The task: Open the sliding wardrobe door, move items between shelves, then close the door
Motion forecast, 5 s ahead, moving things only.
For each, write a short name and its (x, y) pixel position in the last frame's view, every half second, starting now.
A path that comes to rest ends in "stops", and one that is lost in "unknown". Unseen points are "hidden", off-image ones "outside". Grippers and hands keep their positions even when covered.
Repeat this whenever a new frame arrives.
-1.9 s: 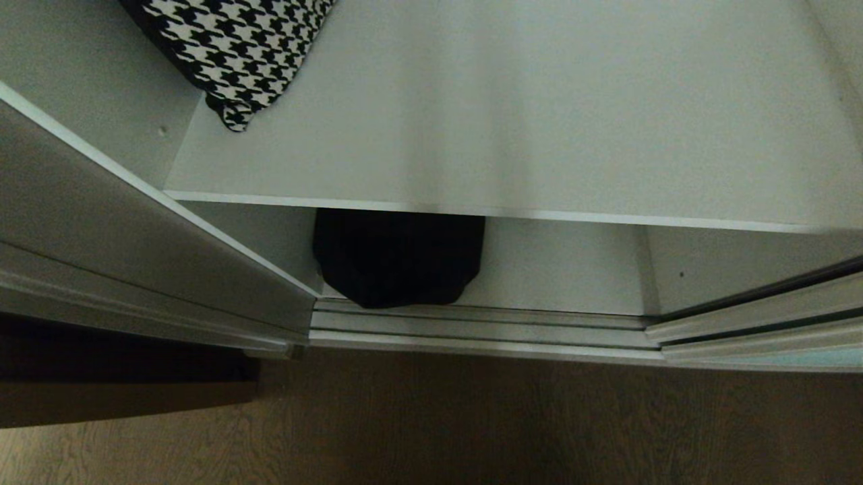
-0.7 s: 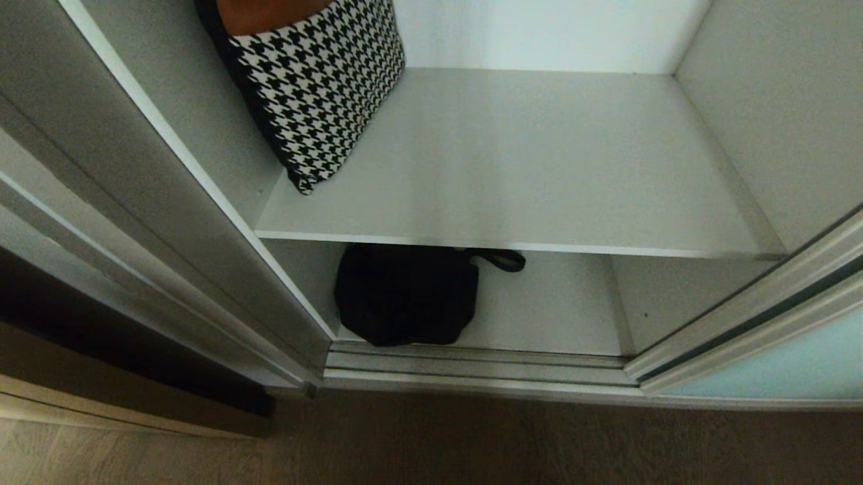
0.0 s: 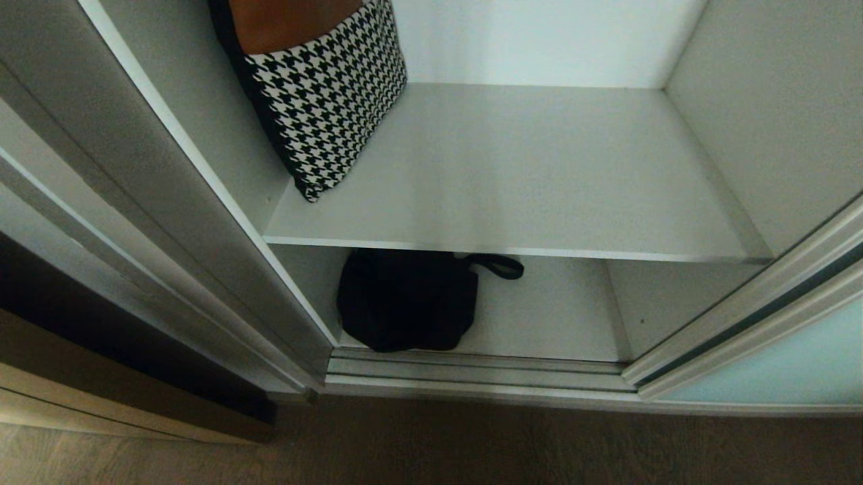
light blue frosted sliding wardrobe door: (793, 360) (793, 360) (792, 355) (787, 310) stops

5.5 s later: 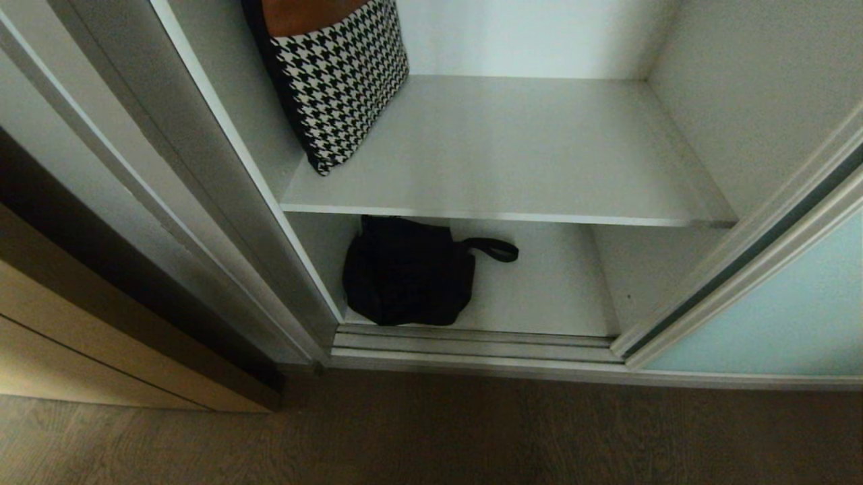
light blue frosted sliding wardrobe door: (787, 310) (787, 310) (787, 310) (787, 310) (787, 310) (787, 310) (787, 310) (787, 310) (787, 308) (785, 302) (781, 293)

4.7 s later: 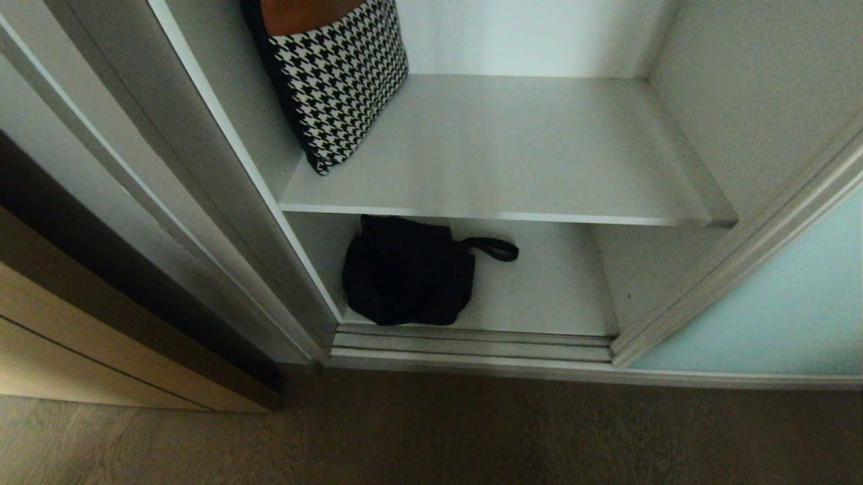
light blue frosted sliding wardrobe door: (783, 299) (780, 290) (778, 286) (778, 286) (778, 286) (778, 286) (778, 286) (775, 277) (771, 266) (766, 254) (751, 227)

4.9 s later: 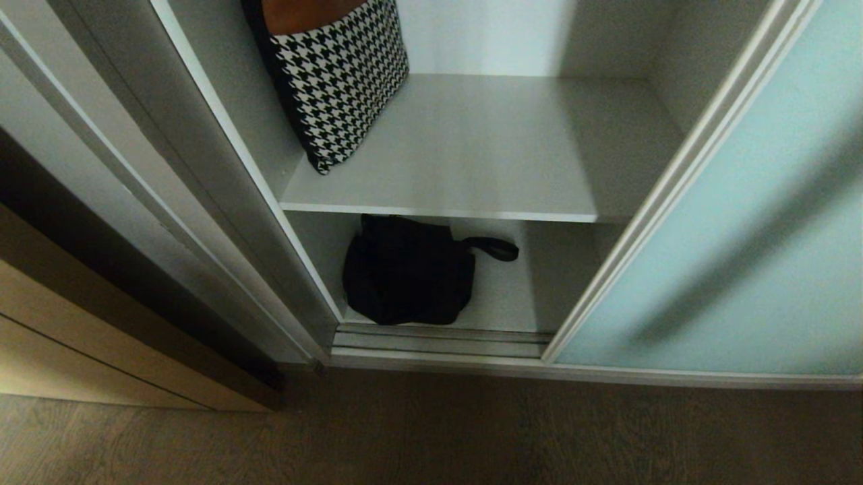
light blue frosted sliding wardrobe door: (754, 229) (737, 216) (728, 211) (728, 210) (728, 210) (727, 210) (709, 203) (682, 192) (653, 185) (630, 181) (618, 179)

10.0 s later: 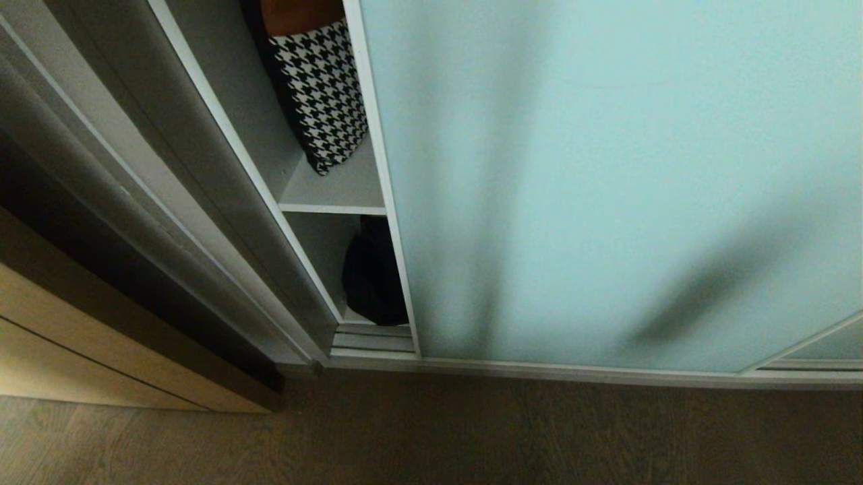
light blue frosted sliding wardrobe door: (612, 176) (612, 176) (619, 178) (615, 177) (602, 175) (579, 170) (560, 166) (543, 164) (531, 161) (524, 160) (520, 159)

